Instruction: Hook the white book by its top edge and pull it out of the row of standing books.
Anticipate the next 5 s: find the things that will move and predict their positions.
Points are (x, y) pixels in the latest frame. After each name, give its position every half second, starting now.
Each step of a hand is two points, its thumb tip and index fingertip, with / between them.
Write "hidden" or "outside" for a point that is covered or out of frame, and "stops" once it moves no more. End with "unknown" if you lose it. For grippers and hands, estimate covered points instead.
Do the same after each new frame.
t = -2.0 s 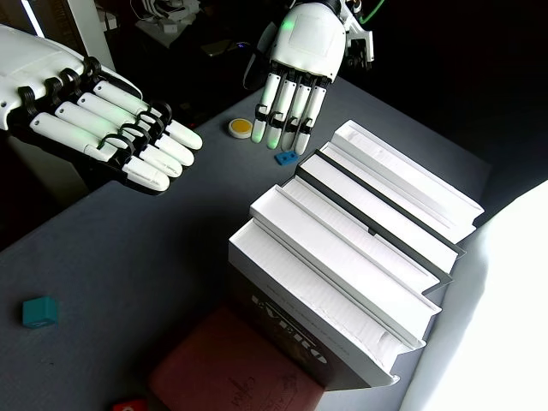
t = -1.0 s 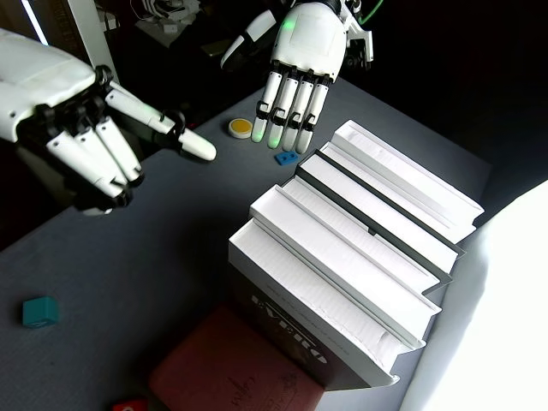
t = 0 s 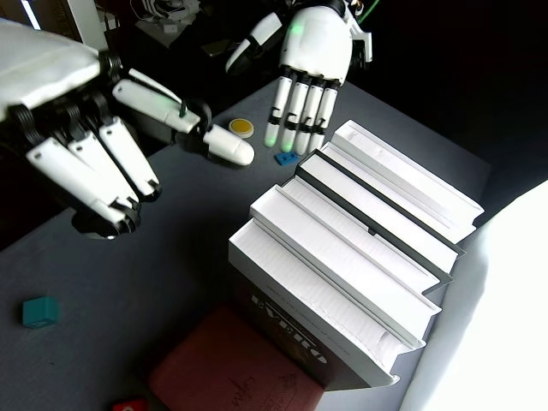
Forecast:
left robot hand: (185, 122)/(250, 158) (188, 124)/(249, 162) (182, 142)/(239, 187) (185, 140)/(242, 186) (201, 148)/(264, 196) (214, 154)/(280, 204) (213, 153)/(279, 204) (212, 152)/(277, 203) (212, 151)/(272, 213) (212, 145)/(268, 215) (208, 144)/(258, 221)
right robot hand: (229, 71)/(269, 145) (231, 74)/(276, 146) (233, 74)/(281, 148) (224, 67)/(267, 146) (221, 66)/(260, 144) (218, 66)/(255, 143) (218, 67)/(253, 143) (218, 68)/(251, 142) (218, 68)/(250, 142) stops

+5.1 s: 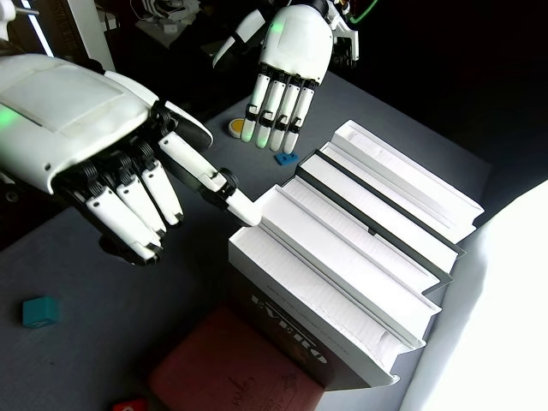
left robot hand: (207, 144)/(256, 223) (200, 137)/(245, 217) (199, 144)/(243, 225) (199, 149)/(239, 231) (192, 152)/(222, 236) (193, 152)/(224, 238) (218, 140)/(268, 225) (240, 130)/(307, 187) (247, 146)/(320, 198) (242, 142)/(305, 208) (230, 139)/(289, 210)

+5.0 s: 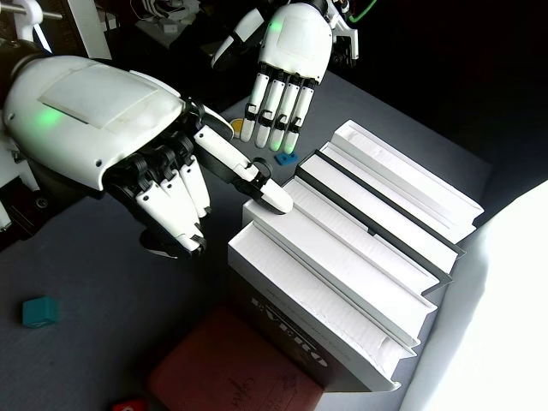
white hardcover book: (320, 295) (316, 291) (305, 278) (295, 263) (284, 248) (271, 234) (262, 224) (252, 219) (235, 217) (228, 219) (223, 221)
left robot hand: (230, 139)/(289, 210) (224, 135)/(280, 207) (211, 124)/(262, 191) (201, 113)/(244, 176) (188, 106)/(227, 165) (175, 99)/(210, 153) (167, 94)/(200, 145) (159, 99)/(189, 148) (146, 114)/(169, 161) (142, 123)/(164, 171) (140, 125)/(163, 173)

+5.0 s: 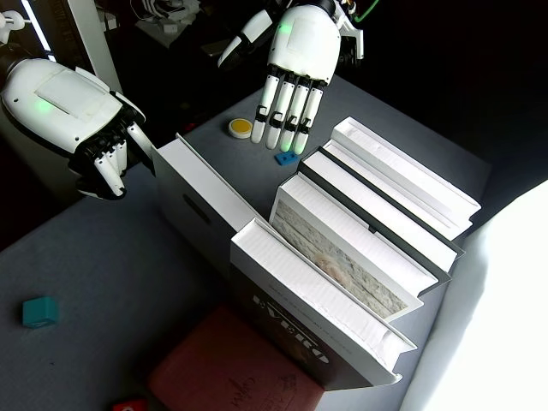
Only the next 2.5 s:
left robot hand: (140, 125)/(163, 173) (135, 120)/(164, 166) (130, 104)/(166, 153) (134, 97)/(173, 145) (142, 96)/(186, 139) (151, 96)/(199, 133)

